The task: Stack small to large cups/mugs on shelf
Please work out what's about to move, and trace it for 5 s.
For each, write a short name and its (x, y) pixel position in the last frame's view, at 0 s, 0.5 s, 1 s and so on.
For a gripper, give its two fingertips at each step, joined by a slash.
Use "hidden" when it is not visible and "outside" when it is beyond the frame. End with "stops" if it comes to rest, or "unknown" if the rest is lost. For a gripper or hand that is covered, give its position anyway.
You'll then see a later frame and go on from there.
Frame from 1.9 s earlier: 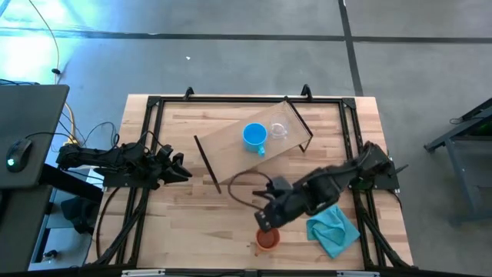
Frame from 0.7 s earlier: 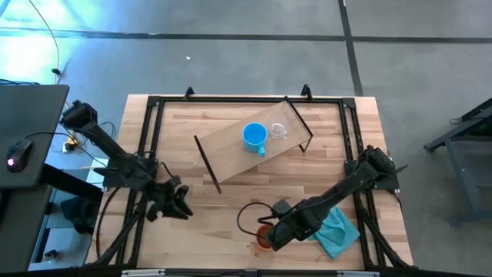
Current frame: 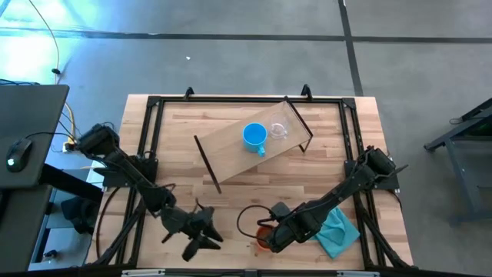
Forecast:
orange mug: (267, 238) (267, 238) (268, 237) (266, 232) (263, 225) (259, 218) (257, 213) stops
robot's left gripper: (222, 243)/(220, 249) (227, 243)/(225, 249) (227, 242)/(226, 248) (228, 241)/(226, 247) (227, 240)/(226, 247) (227, 239)/(226, 246) (228, 236)/(227, 243) (229, 233)/(228, 240) (229, 232)/(229, 238) (227, 231)/(226, 237) (224, 229)/(223, 237)
robot's right gripper: (279, 236)/(286, 230) (272, 238)/(279, 232) (276, 239)/(282, 235) (274, 237)/(278, 234) (271, 228)/(271, 227) (267, 213)/(267, 213) (262, 203)/(263, 203) (260, 205)/(263, 202) (264, 206)/(268, 202) (260, 228)/(268, 223) (250, 234)/(259, 232)

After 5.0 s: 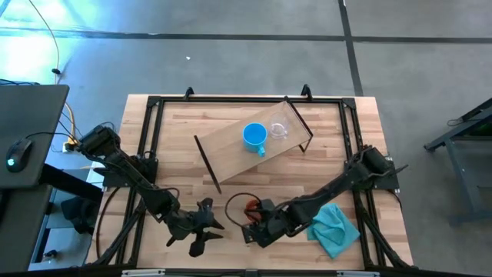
orange mug: (256, 211) (256, 211) (256, 211) (256, 211) (256, 211) (256, 211) (257, 212) (258, 208) (258, 203) (257, 196) (254, 183)
robot's right gripper: (250, 234)/(259, 232) (249, 233)/(258, 232) (247, 231)/(256, 230) (247, 230)/(256, 229) (252, 228)/(255, 227) (257, 231)/(258, 231) (261, 230)/(262, 229) (264, 224)/(265, 223) (262, 222)/(263, 222) (263, 215)/(263, 215) (260, 202)/(261, 201)

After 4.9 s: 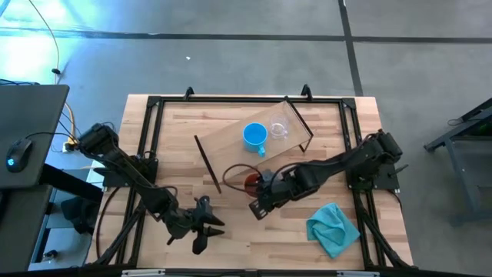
orange mug: (256, 185) (247, 174) (238, 162) (231, 153) (228, 152) stops
robot's right gripper: (261, 205)/(262, 204) (255, 184)/(256, 183) (248, 172)/(248, 172) (235, 169)/(236, 168) (237, 168)/(237, 168) (235, 165)/(236, 165) (236, 166)/(236, 166) stops

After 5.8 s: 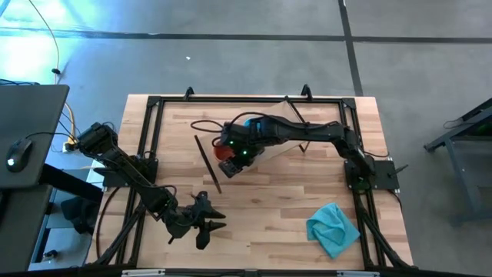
robot's left gripper: (226, 218)/(226, 225) (226, 218)/(226, 225) (226, 218)/(226, 225) (225, 222)/(225, 229) (221, 210)/(220, 217) (204, 188)/(202, 197) (199, 169)/(197, 177) (177, 141)/(176, 149) (157, 117)/(159, 126) (153, 103)/(155, 111) (159, 114)/(162, 123)
robot's right gripper: (230, 171)/(235, 168) (233, 172)/(238, 169) (244, 166)/(248, 163) (262, 164)/(266, 160) (281, 161)/(283, 153) (286, 159)/(288, 150) (292, 162)/(292, 153) (303, 141)/(304, 132) (325, 120)/(326, 110) (348, 118)/(348, 109) (342, 123)/(343, 114)

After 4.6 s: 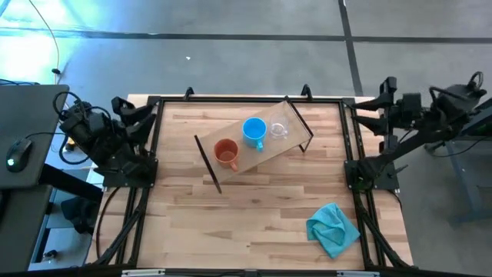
robot's left gripper: (153, 106)/(156, 114) (160, 115)/(163, 124) (174, 136)/(175, 145) (175, 147)/(174, 156) (175, 148)/(174, 157) (175, 146)/(174, 155) (176, 143)/(175, 152) stops
robot's right gripper: (348, 118)/(348, 109) (340, 125)/(340, 116) (330, 149)/(328, 140) (334, 163)/(331, 155) (339, 172)/(334, 165) (334, 176)/(329, 169) (339, 174)/(334, 167) (338, 175)/(333, 168) (336, 180)/(331, 173) (332, 191)/(326, 185) (330, 189)/(325, 182)

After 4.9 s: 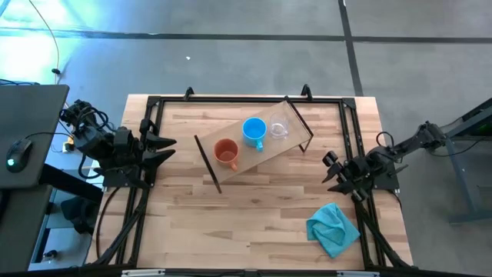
robot's left gripper: (176, 142)/(175, 150) (176, 142)/(175, 150) (179, 155)/(177, 163) (165, 167)/(160, 174) (163, 176)/(158, 182) (172, 183)/(167, 190) (174, 176)/(170, 184) (180, 182)/(177, 189) (181, 181)/(179, 188) (182, 172)/(181, 180) (180, 174)/(179, 182)
robot's right gripper: (328, 190)/(323, 183) (330, 189)/(325, 182) (333, 186)/(327, 180) (329, 177)/(324, 171) (326, 171)/(321, 166) (324, 165)/(320, 161) (320, 168)/(316, 164) (319, 177)/(316, 171) (314, 182)/(311, 175) (311, 176)/(310, 169) (315, 175)/(314, 168)

